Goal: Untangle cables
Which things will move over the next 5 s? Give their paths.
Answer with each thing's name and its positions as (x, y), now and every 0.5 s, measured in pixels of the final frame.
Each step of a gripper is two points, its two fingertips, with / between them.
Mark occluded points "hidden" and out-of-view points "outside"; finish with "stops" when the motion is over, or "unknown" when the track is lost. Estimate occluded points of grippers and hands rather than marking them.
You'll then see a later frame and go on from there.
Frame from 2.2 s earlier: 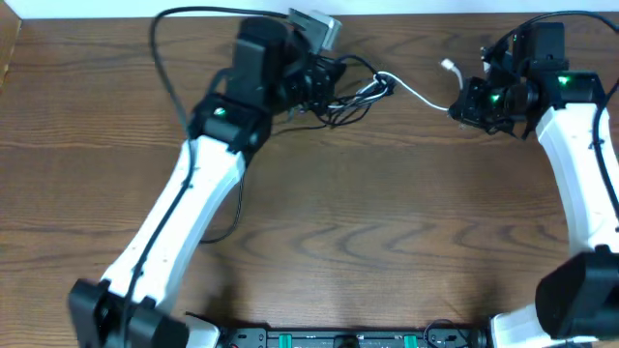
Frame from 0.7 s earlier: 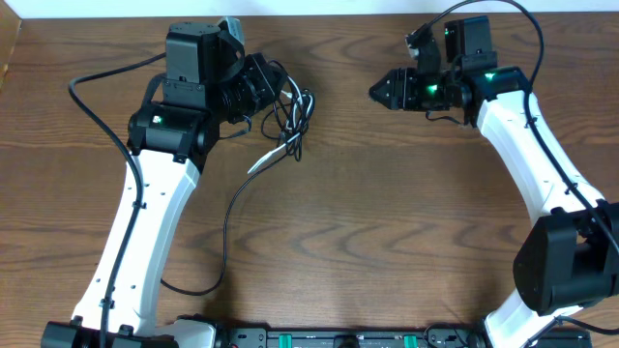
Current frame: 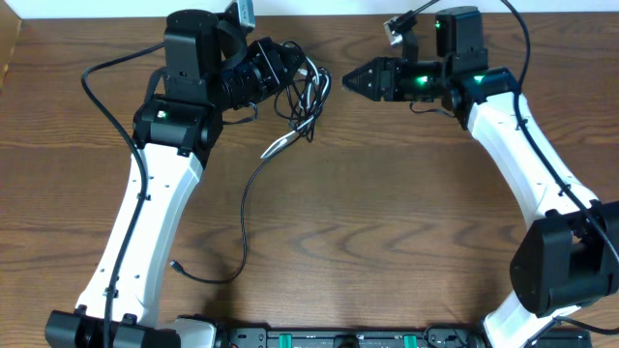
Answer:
black cable: (286, 135) (286, 134) (285, 133) (285, 133) (287, 132) (290, 133) (294, 138) (302, 141) (319, 141) (328, 141) (337, 140)
white cable: (301, 110) (300, 109) (299, 108) (299, 107) (300, 105) (303, 104) (309, 102) (320, 102) (340, 104) (352, 102) (364, 101)
robot's left gripper: (301, 56)/(303, 55) (304, 54)/(306, 53) (306, 52)/(308, 51) (306, 51)/(307, 50) (304, 49)/(305, 48) (303, 48)/(304, 47) (304, 50)/(305, 49) (301, 64)/(302, 63) (298, 72)/(300, 71) (296, 86)/(298, 85) (294, 97)/(296, 96)
robot's right gripper: (344, 81)/(357, 83) (323, 92)/(340, 93) (323, 87)/(341, 89) (322, 87)/(339, 89) (327, 79)/(343, 81) (314, 84)/(326, 87) (306, 98)/(308, 99) (340, 97)/(341, 97) (369, 93)/(370, 93) (389, 88)/(389, 89) (388, 94)/(389, 94)

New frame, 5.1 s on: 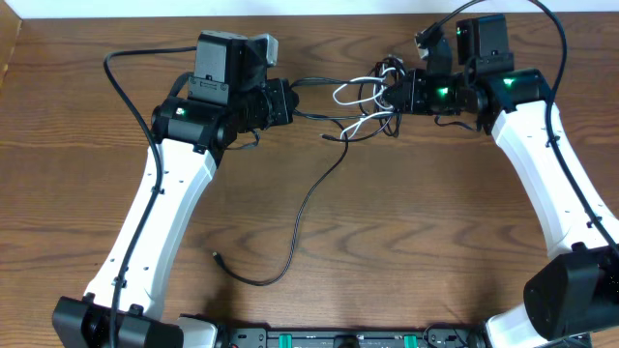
black cable: (339, 140) (339, 146) (341, 158) (342, 158) (342, 159) (347, 165) (358, 178) (361, 181) (361, 181) (347, 175) (335, 170)
white cable: (366, 101) (369, 107) (373, 116) (373, 116) (373, 116) (371, 128) (365, 159) (364, 165) (364, 165) (347, 153) (335, 139)
robot's left gripper: (294, 98)/(295, 98) (303, 104)/(305, 104) (283, 100)/(315, 99) (303, 99)/(336, 96) (319, 106)/(350, 105) (315, 101)/(346, 104) (316, 99)/(348, 104) (339, 134)/(361, 134) (345, 147)/(359, 144) (354, 127)/(356, 127) (358, 91)/(360, 91)
robot's right gripper: (388, 96)/(389, 96) (395, 103)/(396, 103) (392, 104)/(393, 104) (389, 100)/(389, 100) (389, 100)/(390, 100) (388, 110)/(391, 110) (403, 107)/(430, 114) (433, 103)/(459, 113) (431, 107)/(458, 117) (419, 107)/(447, 114) (391, 99)/(415, 102)

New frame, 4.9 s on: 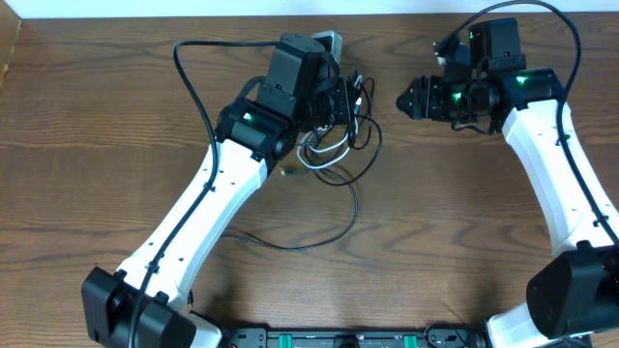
black cable: (334, 169) (339, 169) (341, 165) (365, 163) (374, 166) (361, 175) (351, 182) stops
white cable: (330, 140) (346, 135) (347, 130) (383, 125) (396, 126) (374, 138) (357, 147) stops
robot's left gripper: (356, 93)/(358, 93) (367, 83)/(369, 82) (360, 65)/(362, 64) (311, 80)/(312, 79) (240, 104)/(242, 104) (277, 103)/(279, 102) (303, 104)/(306, 104) (361, 119)/(371, 120) (355, 128)/(377, 130) (352, 130)/(376, 133) (363, 137)/(365, 138)
robot's right gripper: (396, 101)/(421, 104) (366, 91)/(387, 92) (373, 101)/(374, 101) (406, 105)/(406, 106) (467, 96)/(468, 97) (397, 109)/(399, 109) (389, 106)/(404, 108) (431, 98)/(450, 105) (427, 98)/(452, 105) stops

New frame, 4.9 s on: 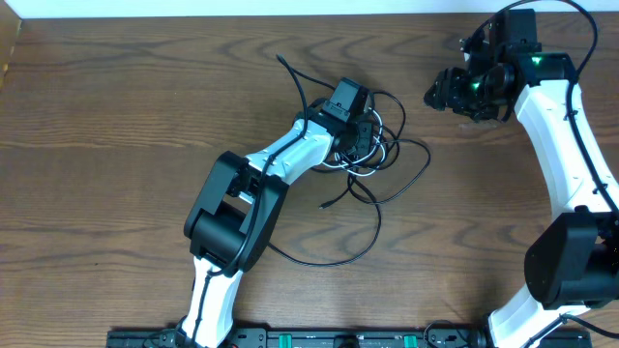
black cable: (350, 181) (342, 166) (332, 157) (327, 153) (322, 143) (299, 130) (295, 126) (294, 126) (307, 123) (331, 118) (355, 113)
white cable: (358, 148) (339, 147) (333, 142) (332, 135) (335, 116) (298, 105) (292, 103) (292, 103) (316, 97) (355, 88) (394, 79)
robot's left gripper: (363, 140)/(364, 140) (358, 91)/(360, 92) (357, 86)/(358, 86) (359, 67)/(360, 66) (371, 41)/(372, 41) outside outside outside outside (237, 65)/(238, 64) (205, 102)/(206, 101)
robot's right gripper: (426, 98)/(451, 105) (402, 92)/(425, 95) (373, 93)/(393, 91) (346, 97)/(365, 91) (332, 90)/(344, 91) (393, 99)/(397, 100) (341, 87)/(352, 77) (300, 101)/(313, 86) (308, 99)/(308, 99) (359, 111)/(359, 111) (449, 68)/(449, 68)

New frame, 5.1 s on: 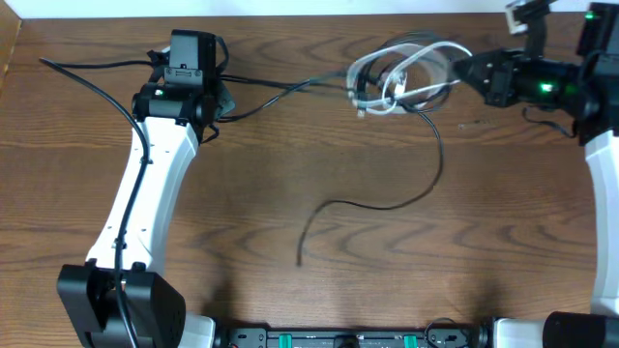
black cable: (360, 112) (303, 159) (309, 159) (300, 157) (295, 156) (291, 155) (289, 151) (290, 140) (291, 145) (293, 148) (293, 151)
white cable: (401, 77) (326, 123) (333, 125) (333, 126) (333, 126) (333, 126) (328, 115) (317, 89) (314, 79) stops
robot's left gripper: (200, 105)/(202, 104) (207, 113)/(209, 112) (219, 122)/(243, 115) (238, 121)/(268, 117) (278, 129)/(306, 128) (300, 116)/(323, 121) (310, 123)/(311, 124) (308, 72)/(310, 72) (301, 55)/(303, 55) stops
robot's right gripper: (460, 66)/(460, 66) (461, 69)/(461, 69) (441, 75)/(445, 75) (429, 74)/(440, 75) (421, 75)/(437, 75) (420, 74)/(437, 73) (420, 74)/(437, 73) (410, 76)/(428, 74) (383, 72)/(397, 67) (342, 84)/(357, 78) (308, 77)/(328, 76)

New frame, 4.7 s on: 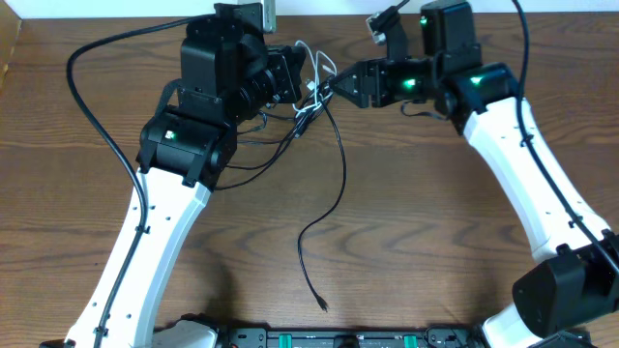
black cable: (293, 148) (293, 153) (310, 146) (344, 126) (301, 148) (326, 128) (338, 136) (321, 138) (323, 140) (328, 135) (365, 126)
white cable: (313, 77) (313, 80) (326, 80) (356, 74) (297, 101) (332, 56) (337, 59) (314, 61) (315, 60) (321, 54) (325, 71)
robot's left gripper: (302, 51)/(303, 51) (302, 52)/(303, 52) (267, 73)/(269, 73) (264, 80)/(266, 79) (248, 80)/(250, 80) outside (314, 4)/(315, 3) outside (306, 1)/outside (298, 24)/(299, 23) (241, 104)/(243, 103)
robot's right gripper: (330, 84)/(348, 81) (304, 83)/(313, 84) (367, 76)/(367, 76) (424, 61)/(424, 61) (503, 44)/(503, 44) (443, 52)/(458, 56) (413, 55)/(429, 54) (369, 70)/(388, 69) (325, 89)/(344, 82) (324, 87)/(324, 87) (388, 62)/(388, 62)

